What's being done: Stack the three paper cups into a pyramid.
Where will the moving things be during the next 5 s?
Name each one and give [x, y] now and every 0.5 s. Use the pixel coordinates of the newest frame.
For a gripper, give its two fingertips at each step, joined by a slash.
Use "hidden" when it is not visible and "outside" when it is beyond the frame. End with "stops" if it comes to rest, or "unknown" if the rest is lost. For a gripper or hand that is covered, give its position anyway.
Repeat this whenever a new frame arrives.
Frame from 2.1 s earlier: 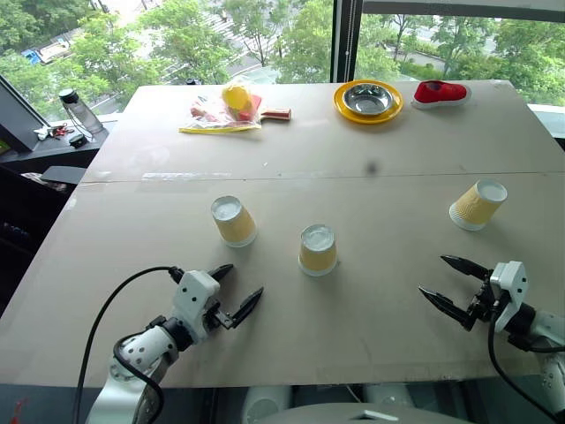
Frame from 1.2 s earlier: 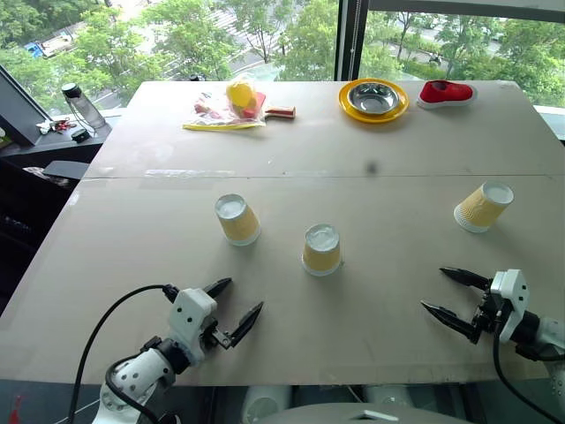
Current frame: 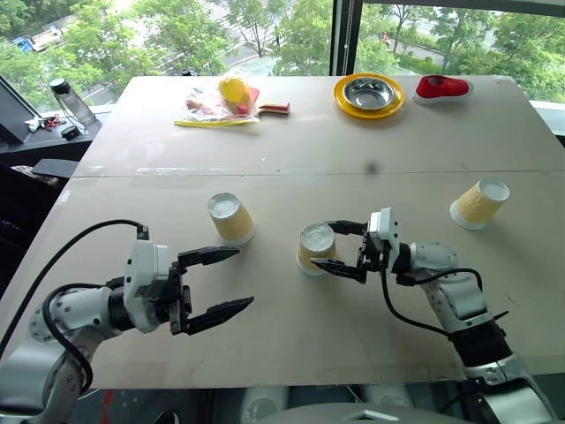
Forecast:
yellow paper cup: [317, 249] [317, 228] [322, 195] [325, 189] [328, 189] stops
yellow paper cup: [479, 205] [477, 203] [473, 201] [474, 201] [477, 202] [480, 203] [487, 204] [495, 205] [500, 204] [506, 204] [507, 202]
left gripper: [240, 250]/[254, 298] [251, 223]/[273, 262] [266, 189]/[297, 218] [288, 183]/[319, 213] [323, 180]/[351, 214] [358, 176]/[384, 215] [366, 174]/[391, 218] [373, 173]/[396, 222] [375, 174]/[397, 223] stops
right gripper: [324, 223]/[310, 260] [327, 203]/[311, 228] [333, 172]/[313, 190] [381, 166]/[349, 182] [450, 174]/[410, 181] [520, 181]/[471, 180] [512, 180]/[476, 180] [505, 177]/[482, 178] [535, 176]/[497, 176] [543, 182]/[507, 178] [544, 184]/[510, 177]

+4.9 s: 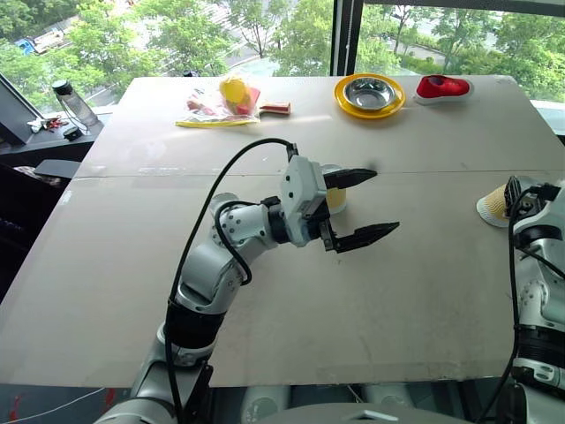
yellow paper cup: [331, 189] [331, 189] [329, 189] [325, 189] stops
yellow paper cup: [507, 202] [506, 203] [483, 196] [410, 187] [361, 190] [357, 192] [356, 193] [361, 194] stops
yellow paper cup: [233, 219] [233, 219] [233, 219] [233, 219] [233, 219] [233, 219] [233, 219] [233, 219] [233, 219] [234, 217] [244, 200]
left gripper: [378, 173]/[400, 223] [380, 174]/[403, 223] [372, 175]/[395, 223] [328, 185]/[358, 224] [286, 197]/[324, 227] [283, 194]/[321, 224] [267, 194]/[308, 220] [213, 202]/[261, 214] [200, 203]/[244, 211] [206, 201]/[247, 204] [221, 183]/[262, 187]
right gripper: [546, 184]/[513, 176] [536, 187]/[496, 182] [513, 182]/[474, 178] [435, 170]/[399, 178] [378, 169]/[347, 184] [371, 169]/[340, 186] [373, 172]/[346, 193] [398, 194]/[378, 228] [396, 214]/[385, 260] [398, 216]/[387, 263] [405, 214]/[393, 261]

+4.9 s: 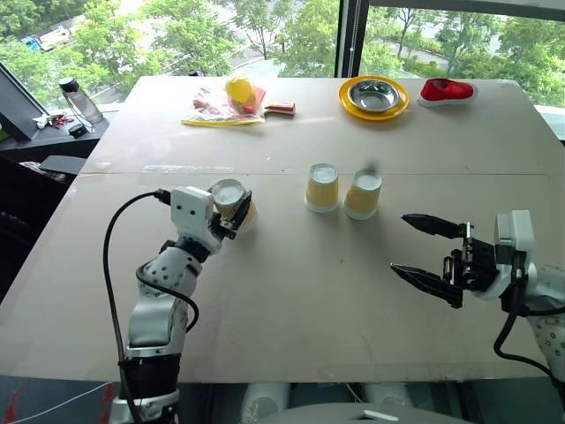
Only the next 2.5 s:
yellow paper cup: [235, 205] [282, 182] [329, 160] [347, 152] stops
left gripper: [210, 189]/[252, 191] [265, 161]/[301, 171] [320, 133]/[351, 151] [343, 121]/[372, 148] [350, 93]/[377, 126] [301, 180]/[323, 207]
right gripper: [401, 216]/[390, 264] [420, 204]/[402, 247] [440, 191]/[414, 230] [448, 186]/[419, 223] [445, 189]/[419, 226] [444, 215]/[418, 249]

